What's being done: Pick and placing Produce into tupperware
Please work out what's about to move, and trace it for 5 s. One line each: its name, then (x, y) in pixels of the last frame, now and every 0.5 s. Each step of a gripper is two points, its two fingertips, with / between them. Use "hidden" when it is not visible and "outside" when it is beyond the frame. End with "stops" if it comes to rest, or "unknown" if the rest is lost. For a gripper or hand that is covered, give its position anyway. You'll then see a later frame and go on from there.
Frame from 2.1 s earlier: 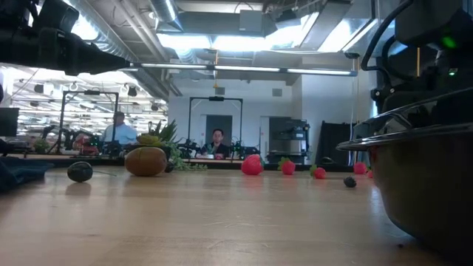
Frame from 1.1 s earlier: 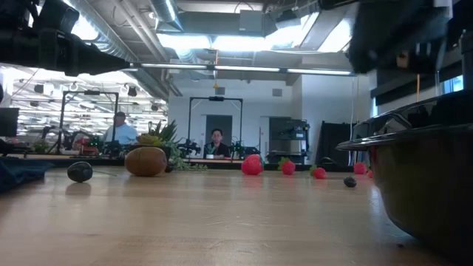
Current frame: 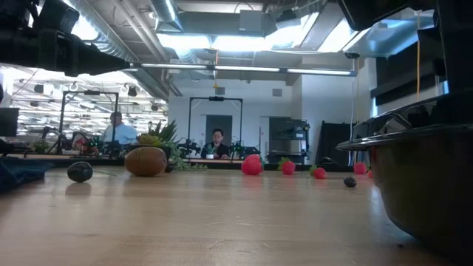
robot's right gripper: (470, 101)/(471, 119) (468, 93)/(471, 126) (460, 67)/(461, 105) (379, 80)/(386, 90) (348, 130)/(361, 131) (343, 169)/(356, 169) (332, 175)/(345, 175) (340, 185)/(354, 185) (343, 187)/(355, 186) (347, 187)/(352, 187) (330, 149)/(334, 150)

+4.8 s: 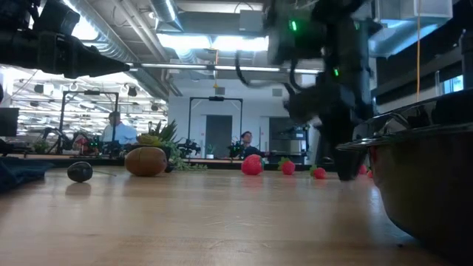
robot's left gripper: (130, 70)/(125, 70) (130, 70)/(125, 70) (130, 70)/(125, 71) (130, 71)/(125, 71) (130, 71)/(125, 71) (130, 71)/(125, 71) (130, 70)/(125, 71) (130, 70)/(125, 70) (130, 70)/(125, 70) (131, 71)/(121, 67) (131, 70)/(123, 56)
robot's right gripper: (344, 178)/(348, 178) (329, 83)/(334, 89) (404, 38)/(406, 55) (431, 104)/(434, 117) (430, 101)/(434, 120) (444, 87)/(448, 125) (337, 38)/(344, 64) (288, 71)/(292, 77) (296, 73)/(297, 82) (317, 99)/(318, 106) (318, 98)/(318, 106)

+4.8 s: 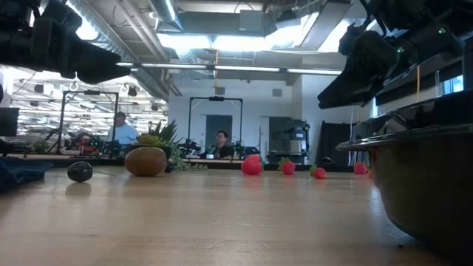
robot's left gripper: (131, 74)/(121, 63) (132, 65)/(123, 43) (130, 41)/(105, 12) (136, 31)/(103, 4) (132, 56)/(102, 24) (99, 113)/(85, 92) (83, 143)/(91, 132) (77, 164)/(86, 164) (80, 170)/(89, 172) (78, 178)/(87, 185) (77, 177)/(85, 182)

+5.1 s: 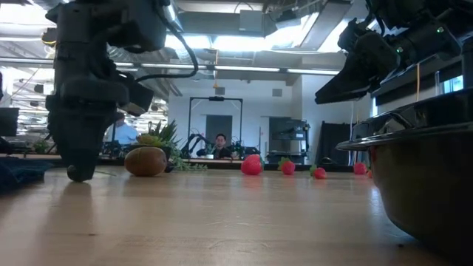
dark oval berry: (80, 172) (80, 172) (80, 172) (79, 172) (77, 172) (77, 172) (113, 138) (149, 103) hidden hidden hidden
robot's left gripper: (79, 175)/(87, 178) (79, 176)/(86, 179) (79, 180)/(86, 184) (78, 180)/(83, 184) (78, 181)/(81, 183) (77, 181)/(80, 183) (75, 177)/(77, 178) (152, 113)/(152, 102) (274, 6)/outside (368, 14)/outside (420, 80)/(433, 55)

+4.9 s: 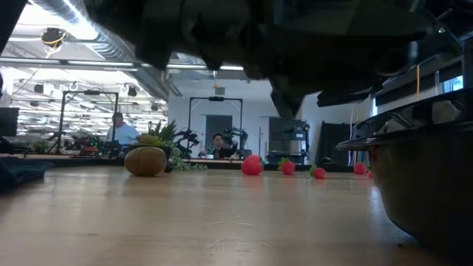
robot's left gripper: (417, 59)/(429, 34) (432, 77)/(452, 36) (389, 72)/(393, 51) (246, 49)/(247, 43) (211, 58)/(212, 57) (189, 80)/(194, 77) (186, 83)/(194, 78) (180, 117)/(188, 118) (172, 147)/(178, 152) (170, 149)/(175, 155) (170, 150)/(174, 156)

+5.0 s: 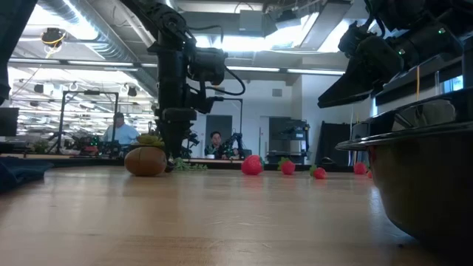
robot's left gripper: (170, 150)/(174, 156) (164, 160)/(169, 166) (167, 161)/(173, 166) (165, 171)/(172, 175) (163, 173)/(170, 177) (160, 174)/(164, 177) (159, 174)/(162, 177) (160, 174)/(162, 176) (163, 171)/(165, 172) (186, 143)/(188, 141) (267, 26)/(263, 9)

